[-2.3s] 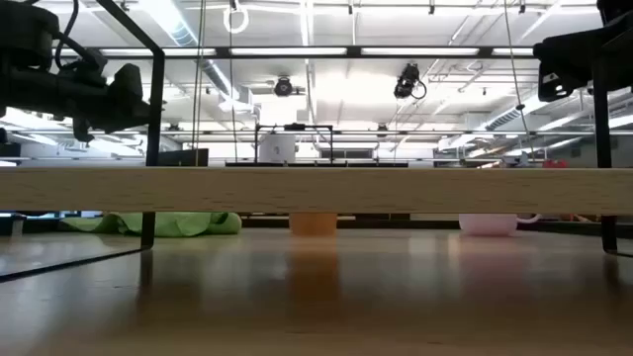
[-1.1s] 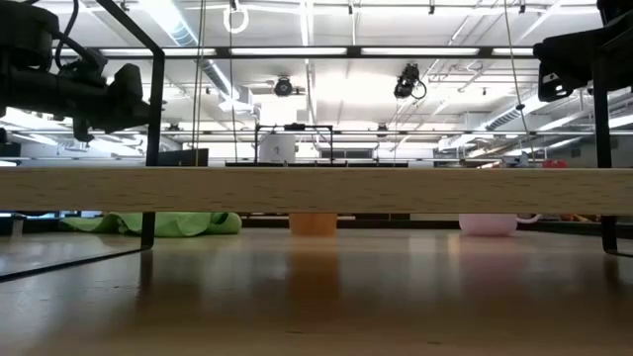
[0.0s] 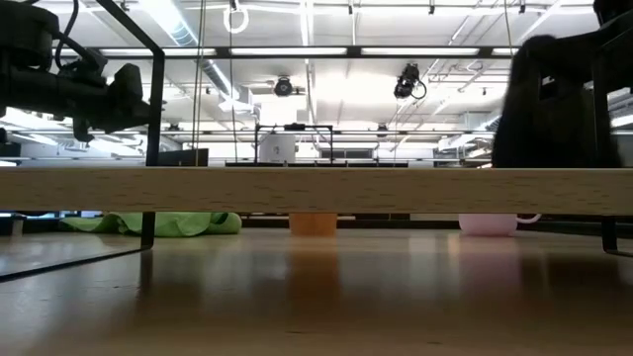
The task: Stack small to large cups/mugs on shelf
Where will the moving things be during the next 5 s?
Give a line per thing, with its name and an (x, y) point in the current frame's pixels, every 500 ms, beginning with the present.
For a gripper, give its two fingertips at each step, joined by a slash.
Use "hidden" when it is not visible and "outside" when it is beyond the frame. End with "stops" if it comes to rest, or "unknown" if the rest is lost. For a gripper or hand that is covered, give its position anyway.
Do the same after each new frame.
left gripper: (165, 102)/(164, 110) (165, 102)/(164, 110) (165, 101)/(164, 109) (154, 54)/(153, 59) outside outside outside outside outside outside outside
right gripper: (530, 44)/(530, 52) (528, 2)/(528, 8) outside outside outside outside outside outside outside (396, 32)/(402, 41) (427, 78)/(432, 86)

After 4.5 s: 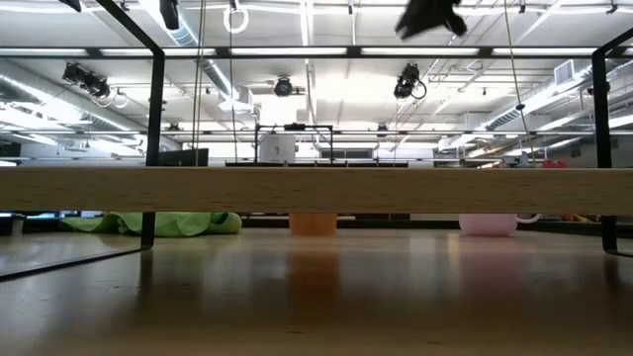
left gripper: outside outside outside (211, 32)/(209, 48) (210, 34)/(208, 51) (209, 36)/(207, 53) (209, 37)/(207, 53) (209, 37)/(207, 53) (208, 40)/(206, 56) (207, 43)/(205, 58) (207, 46)/(204, 60)
right gripper: (396, 32)/(402, 41) (427, 78)/(432, 86) (458, 125)/(462, 131) (489, 171)/(493, 176) (493, 181)/(497, 186) (498, 191)/(502, 197) (497, 201)/(501, 206) (492, 204)/(495, 208) outside outside outside

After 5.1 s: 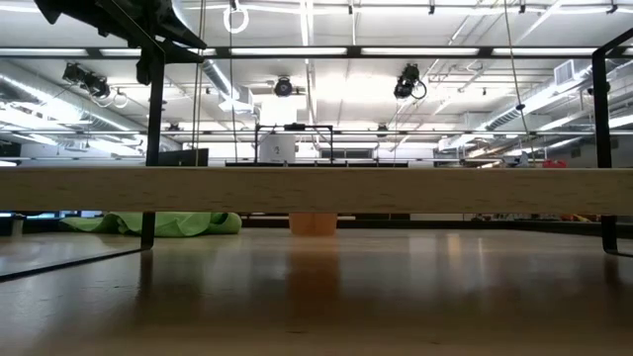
pink mug: hidden hidden hidden hidden (561, 44) (556, 63) (558, 87) (565, 91) (571, 93) (577, 91) (581, 91)
left gripper: (207, 46)/(204, 60) (207, 46)/(204, 60) (202, 55)/(199, 67) (202, 58)/(198, 70) (202, 60)/(198, 72) stops
right gripper: outside outside outside outside outside (559, 20)/(564, 15) (559, 47)/(564, 43) (563, 54)/(568, 49) (566, 56)/(574, 50) (568, 53)/(582, 42) outside

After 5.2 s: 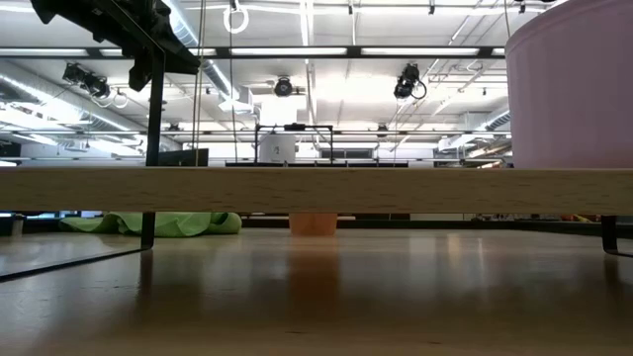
orange faceted mug: (314, 208) (314, 208) (314, 208) (314, 208) (314, 208) (314, 208) (314, 208) (314, 208) (315, 208) (315, 195) (318, 118)
left gripper: (200, 63)/(197, 72) (200, 63)/(197, 72) (201, 65)/(197, 74) (201, 65)/(197, 74) (199, 69)/(195, 78) (196, 74)/(192, 83) (195, 76)/(191, 85) (196, 82)/(192, 90) (201, 95)/(195, 104) (205, 105)/(198, 114) (208, 101)/(202, 110)
right gripper: outside outside (429, 17)/(439, 24) (371, 14)/(377, 21) (349, 68)/(356, 74) (340, 135)/(349, 141) (333, 166)/(344, 171) (329, 182)/(341, 186) (332, 188)/(341, 191) (334, 181)/(340, 183) (339, 105)/(345, 109)

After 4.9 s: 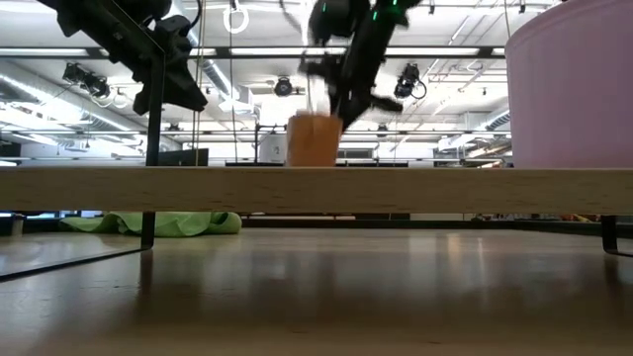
orange faceted mug: (314, 143) (338, 19) (370, 13) (379, 38) (382, 58) (402, 66) (396, 73) (397, 75) (413, 78) (417, 80) (408, 81)
right gripper: (333, 130)/(339, 133) (362, 9)/(370, 13) outside outside (437, 18)/(448, 23) (461, 15)/(472, 20) (457, 26)/(469, 31) (457, 29)/(469, 34) (476, 29)/(488, 34) (484, 33)/(496, 38) (476, 39)/(488, 44)

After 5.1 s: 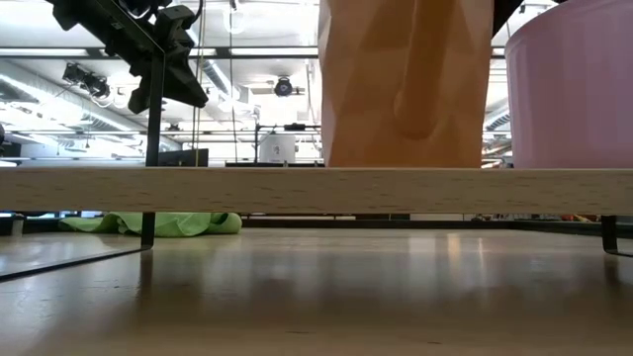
right gripper: (474, 41)/(486, 45) (467, 46)/(482, 51) (457, 33)/(484, 38) (443, 7)/(479, 14) outside outside outside outside outside outside outside

